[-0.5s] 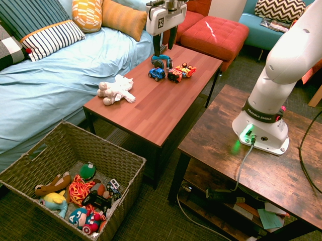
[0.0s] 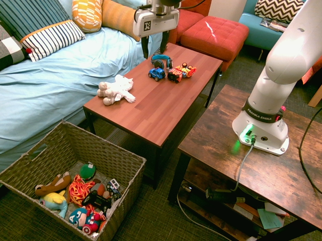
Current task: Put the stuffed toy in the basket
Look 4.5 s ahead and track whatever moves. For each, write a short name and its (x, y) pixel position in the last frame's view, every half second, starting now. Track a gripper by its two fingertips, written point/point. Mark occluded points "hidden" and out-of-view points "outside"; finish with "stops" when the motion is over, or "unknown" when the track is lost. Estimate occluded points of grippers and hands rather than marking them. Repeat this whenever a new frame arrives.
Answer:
white stuffed animal: (116, 90) (116, 90) (116, 90) (116, 90) (116, 90) (116, 90) (117, 90) (109, 105) (97, 126) (87, 146)
gripper: (160, 53)/(146, 58) (139, 62)/(122, 64) (131, 71)/(114, 71) (125, 78)/(109, 77) (124, 88)/(109, 88) (122, 91)/(108, 91) (119, 90)/(111, 91) (108, 88)/(104, 89) (87, 117)/(83, 119) (83, 144)/(80, 147)

